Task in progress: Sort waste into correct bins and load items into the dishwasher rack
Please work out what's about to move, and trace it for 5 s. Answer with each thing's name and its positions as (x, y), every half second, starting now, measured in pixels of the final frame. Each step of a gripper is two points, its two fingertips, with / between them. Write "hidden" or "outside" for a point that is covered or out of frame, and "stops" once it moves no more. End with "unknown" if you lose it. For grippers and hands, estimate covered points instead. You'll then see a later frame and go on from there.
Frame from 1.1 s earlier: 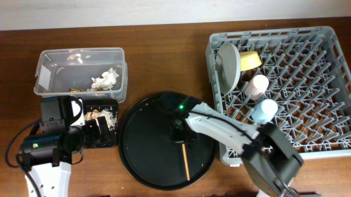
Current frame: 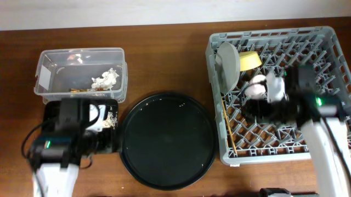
robot's left gripper: (94, 141)/(124, 139) (74, 161)/(110, 161) (74, 161)/(110, 161) (74, 161)/(110, 162) (74, 161)/(110, 162) (71, 153)/(108, 154) (96, 127)/(126, 129) (99, 125)/(128, 127) stops
robot's right gripper: (243, 112)/(266, 113) (248, 127)/(277, 125) (247, 122)/(275, 121) (245, 118)/(275, 112) (243, 121)/(272, 116) stops

